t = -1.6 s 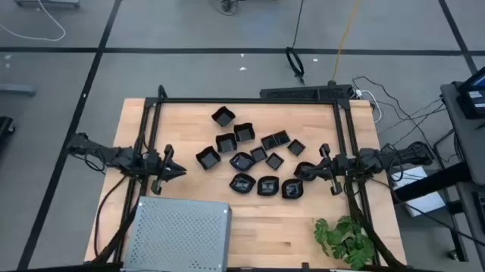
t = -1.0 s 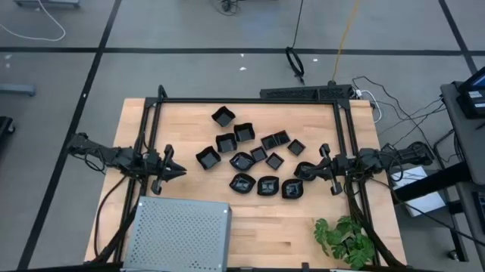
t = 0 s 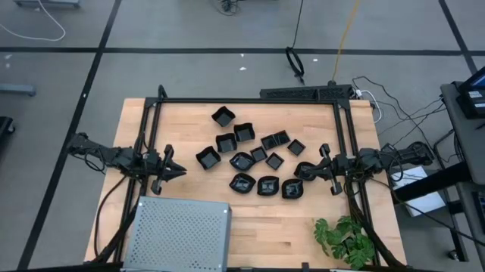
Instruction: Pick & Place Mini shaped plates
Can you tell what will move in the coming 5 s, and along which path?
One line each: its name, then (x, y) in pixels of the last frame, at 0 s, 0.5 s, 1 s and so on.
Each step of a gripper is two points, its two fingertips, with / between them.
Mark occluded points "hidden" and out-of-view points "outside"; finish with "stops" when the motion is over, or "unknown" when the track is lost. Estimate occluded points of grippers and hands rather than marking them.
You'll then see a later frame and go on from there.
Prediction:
robot's right gripper: (306, 173)/(306, 173) (306, 173)/(306, 173) (306, 173)/(306, 173) (306, 173)/(306, 173) (306, 173)/(306, 173) (306, 173)/(306, 173) (308, 171)/(308, 171) (313, 167)/(313, 167) (305, 160)/(305, 154) (308, 165)/(311, 159) (309, 168)/(311, 163)

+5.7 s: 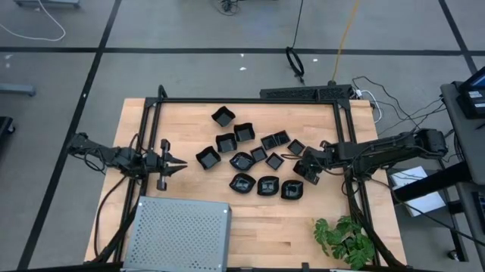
black leaf-shaped mini plate: (305, 169) (293, 167) (275, 160) (261, 147) (259, 144) (258, 145) (252, 152) (247, 158) (229, 173) (180, 212) (164, 230)
robot's left gripper: (188, 163)/(187, 166) (186, 163)/(186, 167) (186, 160)/(185, 167) (204, 154)/(204, 169) (240, 150)/(246, 163) (244, 139)/(251, 151) (245, 133)/(250, 140) (249, 147)/(249, 148) (222, 167)/(223, 167) (177, 201)/(176, 202) (170, 217)/(170, 218)
robot's right gripper: (310, 163)/(310, 163) (300, 161)/(300, 161) (280, 151)/(280, 151) (269, 136)/(269, 136) (269, 136)/(269, 136) (271, 138)/(271, 138) (270, 139)/(270, 139) (269, 142)/(269, 141) (273, 144)/(274, 141) stops

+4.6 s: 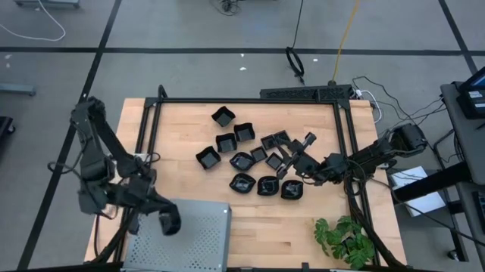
black leaf-shaped mini plate: (170, 220) (163, 232) (159, 233) stops
robot's left gripper: (174, 208)/(174, 208) (167, 221)/(167, 222) (159, 222)/(160, 222) (163, 217)/(163, 220) (168, 212)/(168, 216) (183, 179)/(184, 184) (219, 173)/(221, 182) (241, 164)/(245, 174) (239, 169)/(242, 179) stops
robot's right gripper: (274, 142)/(276, 139) (274, 141)/(276, 139) (273, 142)/(275, 140) (273, 142)/(275, 140) (271, 146)/(273, 142) (259, 176)/(263, 161) (277, 197)/(277, 178) (288, 201)/(291, 184) (291, 208)/(292, 192) (293, 205)/(293, 198) (294, 202)/(294, 200)

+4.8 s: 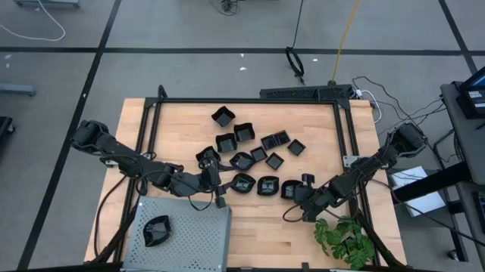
black leaf-shaped mini plate: (292, 190) (284, 195) (278, 200) (275, 201) (273, 203) (271, 205) (271, 209) (271, 212) (267, 192) (261, 155) (260, 156)
robot's left gripper: (239, 168)/(242, 178) (239, 168)/(242, 178) (243, 176)/(244, 186) (245, 187)/(244, 198) (244, 193)/(242, 204) (244, 191)/(242, 202) (243, 191)/(242, 202) (243, 191)/(242, 202) (244, 191)/(242, 201) (239, 156)/(245, 172) (240, 143)/(249, 160)
robot's right gripper: (295, 203)/(295, 198) (292, 202)/(292, 202) (278, 211)/(278, 211) (272, 205)/(272, 203) (271, 207)/(270, 205) (276, 201)/(275, 192) (276, 199)/(275, 196) (275, 201)/(275, 201) (268, 190)/(268, 190) (272, 151)/(272, 151) (269, 151)/(269, 151)

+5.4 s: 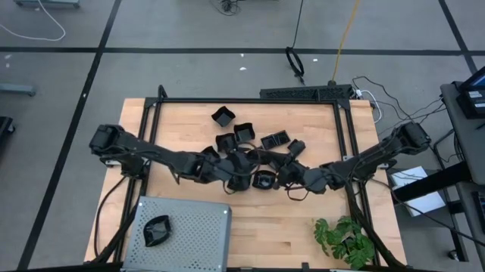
black leaf-shaped mini plate: (258, 157) (259, 159) (260, 161) (249, 165) (220, 173) (185, 207) (171, 222) (164, 231) (158, 233) (161, 236) (161, 236)
robot's left gripper: (252, 149)/(258, 163) (254, 145)/(259, 157) (256, 153)/(258, 157) (254, 153)/(254, 154) (222, 160)/(222, 161) (179, 198)/(179, 198) (158, 213)/(158, 213) (155, 225)/(155, 225) (153, 219)/(156, 222) (161, 215)/(163, 222) (169, 188)/(170, 197)
robot's right gripper: (267, 152)/(267, 152) (267, 156)/(267, 156) (267, 156)/(267, 156) (268, 159)/(269, 157) (276, 163)/(281, 155) (276, 163)/(281, 155) (276, 163)/(281, 155) (276, 160)/(281, 153) (275, 161)/(281, 153) (275, 161)/(281, 153) (271, 173)/(275, 163)

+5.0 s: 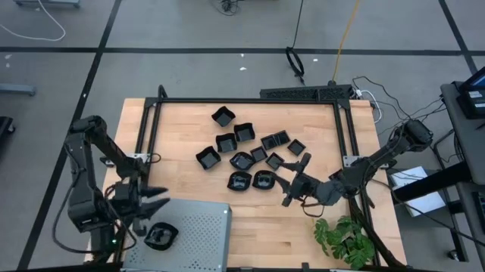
robot's left gripper: (169, 188)/(170, 197) (195, 171)/(200, 179) (227, 183)/(228, 193) (226, 179)/(226, 188) (223, 176)/(222, 184) stops
robot's right gripper: (271, 173)/(275, 163) (268, 183)/(268, 173) (265, 187)/(265, 178) (269, 188)/(269, 179) (270, 192)/(269, 184) (275, 193)/(274, 184) (274, 182)/(278, 175) (272, 193)/(275, 186) (275, 177)/(279, 170) (266, 189)/(267, 180) (259, 195)/(259, 194)

